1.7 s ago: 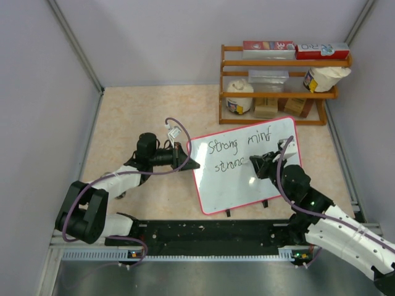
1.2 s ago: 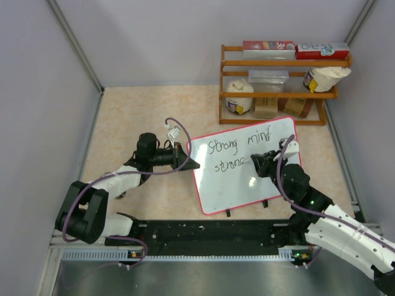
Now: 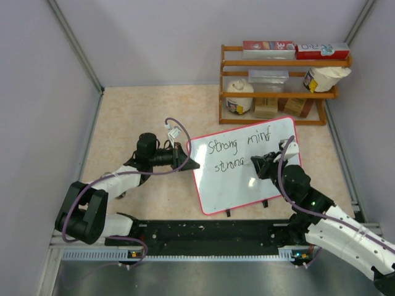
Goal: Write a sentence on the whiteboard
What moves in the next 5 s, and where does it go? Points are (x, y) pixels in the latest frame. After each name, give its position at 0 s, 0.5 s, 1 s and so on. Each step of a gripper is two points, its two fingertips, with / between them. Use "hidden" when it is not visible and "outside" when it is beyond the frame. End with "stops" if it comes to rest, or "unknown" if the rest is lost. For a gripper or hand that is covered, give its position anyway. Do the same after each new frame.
white marker with black cap: (258, 159) (257, 163) (255, 166) (254, 164) (259, 159) (256, 158) (254, 154) (260, 153) (265, 156) (268, 154) (266, 152)
robot's left gripper: (199, 166)/(199, 166) (199, 166)/(199, 166) (199, 166)/(199, 166) (199, 166)/(199, 166) (190, 164)/(198, 169) (191, 178)/(197, 183) (201, 177)/(205, 181) (204, 177)/(205, 177) (196, 179)/(196, 179) stops
robot's right gripper: (253, 157)/(254, 157) (253, 161)/(254, 161) (250, 164)/(251, 164) (250, 161)/(251, 161) (255, 157)/(256, 157) (253, 154)/(254, 154) (252, 148)/(252, 148) (255, 151)/(256, 150) (262, 153)/(263, 153) (264, 151)/(265, 151) (262, 150)/(263, 149)

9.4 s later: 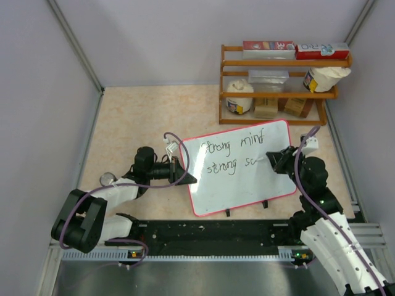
white marker with black cap: (272, 155) (271, 153) (273, 151) (274, 153) (275, 154) (276, 155) (276, 152) (276, 153) (277, 155) (279, 153) (281, 147)
robot's right gripper: (269, 152)/(270, 152) (264, 150)/(265, 150) (270, 148)/(271, 149) (271, 150)/(272, 150) (272, 154)/(273, 154) (274, 154)/(275, 154) (274, 149)/(275, 149) (273, 150)/(274, 150) (273, 153)/(274, 153) (274, 155)/(275, 155) (279, 145)/(280, 145)

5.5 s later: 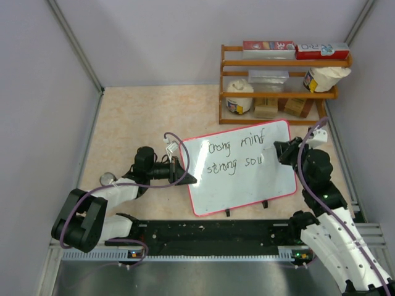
white marker with black cap: (279, 144) (278, 147) (278, 151) (278, 154) (278, 156) (280, 155) (283, 150) (283, 149) (281, 150) (267, 155) (232, 161)
robot's left gripper: (196, 180)/(196, 180) (196, 180)/(196, 180) (196, 180)/(196, 180) (196, 180)/(196, 180) (196, 180)/(196, 180) (196, 180)/(196, 180) (196, 180)/(196, 180) (188, 172)/(194, 177) (180, 163)/(191, 171) (170, 151)/(184, 159) (160, 132)/(176, 142)
robot's right gripper: (277, 142)/(278, 142) (275, 145)/(276, 145) (275, 149)/(276, 149) (275, 152)/(276, 152) (275, 155)/(276, 155) (277, 153)/(278, 153) (281, 147)/(282, 148) (281, 147)/(282, 147) (279, 148)/(280, 148) (264, 152)/(265, 152) (230, 159)/(230, 159)

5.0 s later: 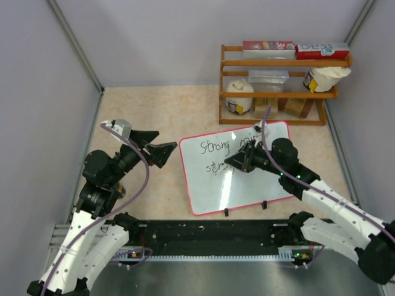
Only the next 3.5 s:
white marker with black cap: (229, 162) (185, 171) (167, 176) (165, 178) (169, 185) (172, 190) stops
robot's left gripper: (159, 132)/(175, 142) (154, 128)/(170, 140) (149, 131)/(165, 144) (148, 133)/(165, 145) (149, 134)/(165, 146) (150, 138)/(168, 147) (143, 149)/(163, 146) (140, 151)/(159, 146)
robot's right gripper: (226, 160)/(226, 160) (175, 172)/(176, 172) (160, 172)/(164, 170) (161, 172)/(171, 167) (162, 165)/(173, 160) (191, 151)/(206, 145) (242, 140)/(262, 139) (261, 140)/(284, 143)

